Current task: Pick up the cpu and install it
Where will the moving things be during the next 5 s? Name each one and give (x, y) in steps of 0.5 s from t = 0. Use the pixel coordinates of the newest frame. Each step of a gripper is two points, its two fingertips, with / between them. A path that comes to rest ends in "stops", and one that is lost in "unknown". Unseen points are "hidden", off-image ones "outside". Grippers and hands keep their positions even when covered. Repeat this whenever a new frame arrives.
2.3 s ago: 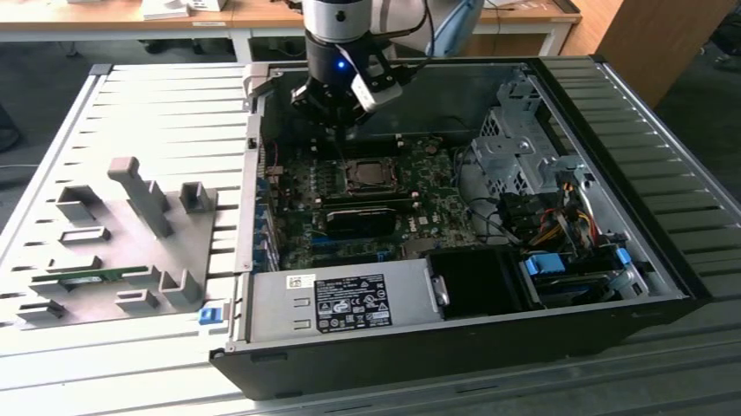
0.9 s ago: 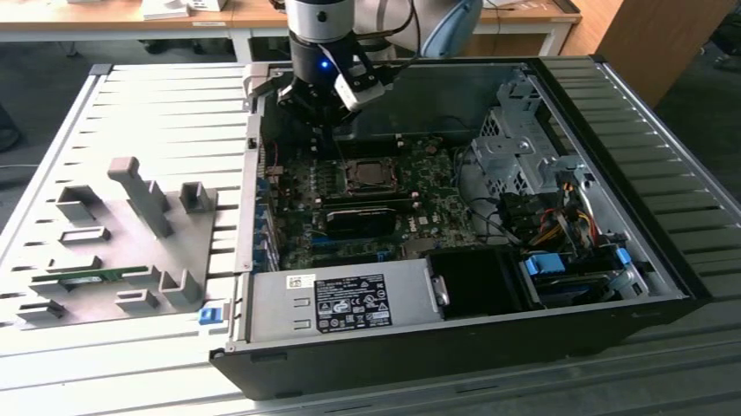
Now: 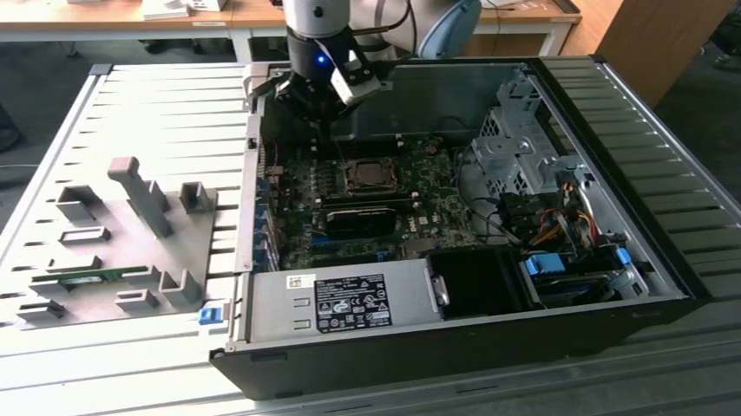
metal CPU socket lever: (338, 147) (339, 146) (340, 145) (341, 145) (342, 144) (343, 144) (344, 144) (345, 143) (349, 145) (354, 146) (359, 148)
gripper: (326, 146)/(326, 146) (327, 145)/(327, 145) (333, 145)/(333, 145) (337, 144)/(336, 144) (338, 144)/(338, 144) (339, 144)/(339, 144) (341, 144)/(341, 144) (343, 144)/(342, 144) (344, 144)/(343, 144) stops

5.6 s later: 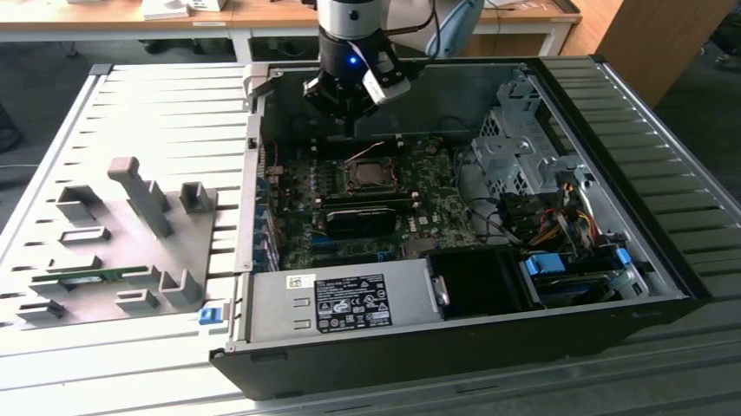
gripper: (350, 140)/(350, 140) (351, 142)/(351, 142) (355, 145)/(355, 145) (357, 147)/(357, 147) (358, 147)/(358, 147) (359, 148)/(359, 148) (361, 149)/(360, 149) stops

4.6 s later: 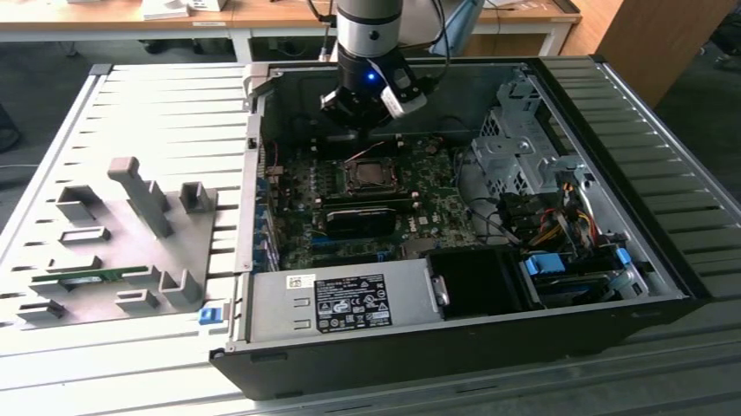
gripper: (363, 150)/(363, 150) (365, 150)/(365, 150) (367, 151)/(366, 151) (368, 152)/(368, 152) (370, 153)/(370, 153) (372, 154)/(371, 154) (373, 154)/(373, 154) (375, 155)/(375, 155) stops

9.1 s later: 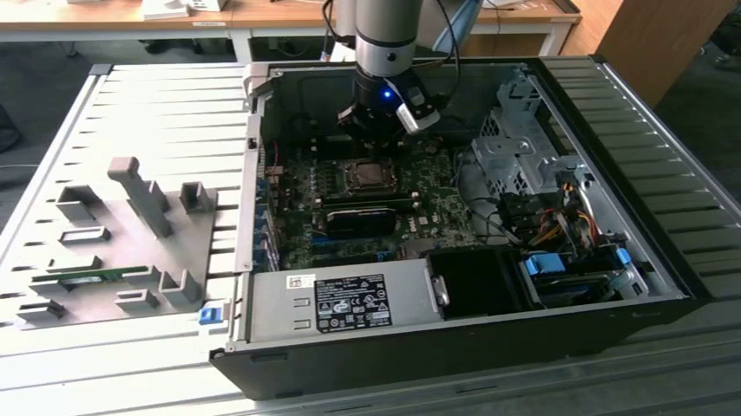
gripper: (378, 162)/(377, 162) (378, 157)/(377, 157) (378, 157)/(377, 157) (378, 158)/(378, 158) (378, 159)/(378, 159) (378, 159)/(378, 159) (379, 161)/(378, 161) (379, 163)/(379, 163) (379, 162)/(379, 162) (379, 154)/(379, 154) (380, 146)/(379, 146)

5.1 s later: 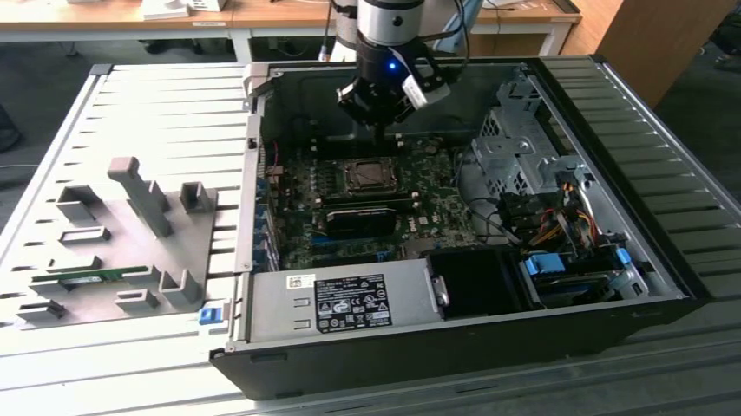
gripper: (380, 146)/(380, 146) (381, 152)/(381, 152) (381, 159)/(381, 159) (382, 164)/(381, 164) (382, 171)/(382, 171) (384, 178)/(383, 178) (382, 180)/(382, 180) stops

